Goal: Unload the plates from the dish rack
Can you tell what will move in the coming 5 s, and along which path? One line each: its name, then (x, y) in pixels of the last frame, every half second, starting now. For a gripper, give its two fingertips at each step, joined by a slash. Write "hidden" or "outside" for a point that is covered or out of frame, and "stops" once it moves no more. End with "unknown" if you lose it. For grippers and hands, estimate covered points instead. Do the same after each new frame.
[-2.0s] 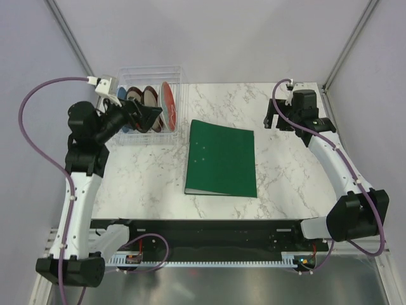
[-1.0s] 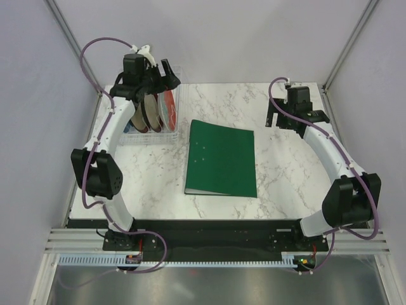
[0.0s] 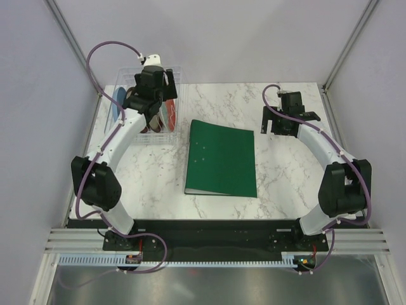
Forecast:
red plate with teal flower: (167, 107) (167, 107) (167, 107) (168, 106) hidden (186, 93) (210, 117) (213, 114) (217, 112) (239, 95) (256, 104)
robot's left gripper: (152, 92)/(171, 89) (157, 104)/(172, 102) (159, 104)/(160, 104) (162, 98)/(162, 98) (160, 86)/(160, 86) (177, 97)/(177, 97) (196, 113)/(196, 113) (199, 114)/(199, 114) (197, 112)/(205, 109) (165, 102)/(186, 96) (146, 103)/(169, 98)
robot's right gripper: (263, 131)/(283, 132) (262, 133)/(282, 134) (261, 135)/(280, 137) (259, 135)/(279, 137) (251, 126)/(269, 127) (233, 115)/(244, 117) (229, 114)/(238, 116) (226, 113)/(230, 115) (230, 113)/(230, 113) (261, 89)/(261, 89) (269, 106)/(269, 106)

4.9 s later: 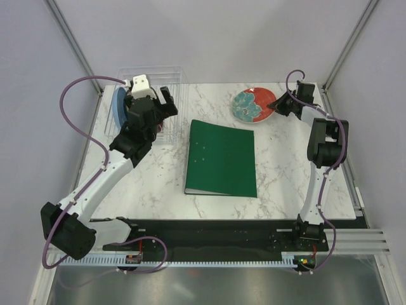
red plate with teal flower: (254, 105) (266, 99) stops
cream plate with maroon rim: (152, 109) (152, 109) (152, 109) (152, 109) (152, 109) (154, 109) (153, 109) (150, 107) hidden (167, 95) (200, 116)
cream plate with maroon rim: (137, 110) hidden hidden (137, 110) (137, 110) (139, 110) (135, 112) (130, 114) stops
light blue plate: (122, 110) (122, 110) (122, 110) (122, 110) (122, 110) (124, 110) (120, 113) (114, 116) stops
white wire dish rack: (147, 106) (147, 106) (147, 106) (147, 106) (147, 106) (148, 105) (144, 107) (139, 109) stops
robot's left gripper: (148, 102)/(171, 97) (138, 105)/(160, 99) (135, 109)/(157, 103) (134, 108)/(155, 103) (137, 103)/(153, 100) (146, 102)/(147, 102) (145, 101)/(148, 101) (139, 99)/(142, 99) (131, 86)/(134, 86) (151, 87)/(154, 87) (182, 112)/(185, 111)
robot's right gripper: (269, 106)/(269, 106) (280, 103)/(280, 103) (279, 100)/(286, 108) (294, 99)/(304, 106) (290, 98)/(302, 104) (290, 102)/(301, 107) (287, 108)/(298, 113) (286, 109)/(297, 115) (283, 113)/(294, 118) (257, 112)/(266, 115) (233, 113)/(238, 114)

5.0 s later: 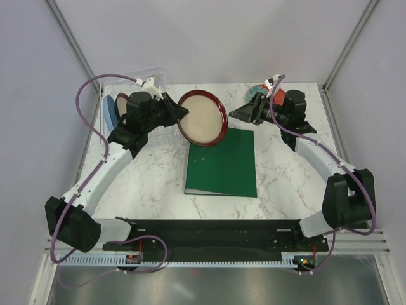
cream plate with maroon rim: (202, 118) (206, 113) (207, 114) (224, 105) (257, 87) (263, 95) (269, 95) (268, 98) stops
robot's left gripper: (184, 110)/(187, 110) (189, 107)/(191, 106) (189, 109)/(192, 108) (185, 111)/(195, 108) (155, 110)/(173, 107) (136, 109)/(158, 106) (135, 110)/(157, 107) (135, 112)/(157, 109) (128, 113)/(152, 109) (110, 114)/(134, 108) (109, 112)/(130, 106)
robot's right gripper: (230, 114)/(235, 115) (224, 120)/(224, 120) (226, 120)/(226, 120) (245, 112)/(245, 112) (273, 96)/(273, 96) (279, 102)/(279, 102) (282, 104)/(282, 104) (277, 102)/(281, 108) (280, 98)/(286, 104) (275, 104)/(281, 110) (271, 92)/(280, 95)

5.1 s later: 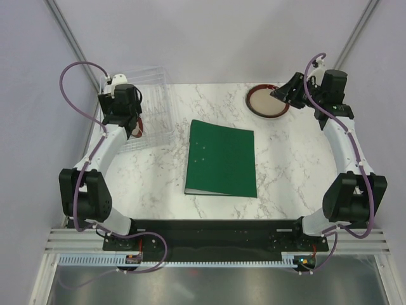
cream plate with maroon rim: (129, 115) (129, 115) (129, 115) (129, 115) (130, 115) (131, 113) (133, 111) hidden hidden (163, 100) (194, 116)
robot's left gripper: (109, 111)/(129, 106) (111, 109)/(129, 104) (112, 110)/(130, 105) (113, 111)/(131, 106) (116, 117)/(131, 113) (123, 111)/(125, 110) (123, 107)/(126, 107) (119, 102)/(122, 101) (110, 92)/(114, 92) (148, 98)/(151, 98) (179, 114)/(181, 113)
robot's right gripper: (271, 93)/(279, 97) (270, 101)/(279, 105) (269, 105)/(278, 109) (268, 107)/(276, 111) (268, 107)/(276, 111) (267, 109)/(275, 112) (267, 110)/(274, 114) (267, 112)/(274, 115) (264, 112)/(271, 115) (239, 113)/(244, 115) (218, 120)/(222, 121)

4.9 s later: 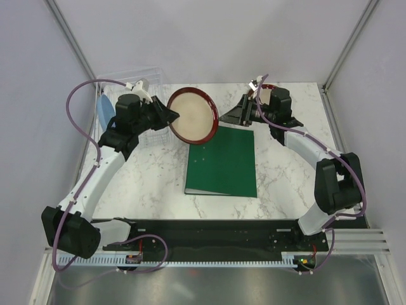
cream plate with maroon rim: (193, 116) (199, 115) (218, 107) (258, 86) (263, 90) (270, 93) (269, 96) stops
robot's left gripper: (175, 115)/(177, 114) (184, 116)/(186, 115) (182, 119)/(189, 115) (154, 110)/(169, 106) (111, 109)/(137, 104) (111, 112)/(136, 108) (111, 112)/(137, 109) (107, 116)/(132, 111) (99, 116)/(125, 111) (86, 121)/(109, 115) (88, 111)/(109, 106)
robot's right gripper: (220, 119)/(224, 120) (215, 120)/(217, 121) (219, 118)/(220, 118) (272, 92)/(273, 94) (274, 97)/(275, 98) (281, 99)/(282, 100) (277, 101)/(281, 106) (276, 105)/(280, 111) (277, 105)/(282, 111) (269, 99)/(276, 104) (264, 102)/(271, 106)

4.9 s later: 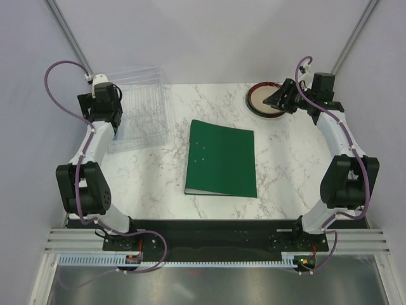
light blue plate: (108, 116) (107, 115) (106, 111) (104, 104) (110, 89) (157, 106) (187, 115) (197, 117) (220, 87) (260, 82) (266, 88)
robot's left gripper: (87, 113)/(109, 108) (92, 115)/(103, 112) (97, 114)/(98, 114) (93, 102)/(94, 102) (98, 87)/(100, 87) (139, 100)/(140, 99) (166, 117)/(167, 117) (177, 118)/(177, 118) (165, 124)/(175, 121) (140, 129)/(155, 125) (140, 134)/(157, 130)
robot's right gripper: (264, 101)/(271, 105) (264, 103)/(271, 107) (263, 104)/(270, 108) (263, 105)/(270, 109) (261, 105)/(268, 108) (245, 110)/(251, 112) (225, 117)/(231, 117) (211, 125)/(216, 125) (226, 102)/(228, 102) (269, 89)/(271, 90) (274, 97)/(275, 98)

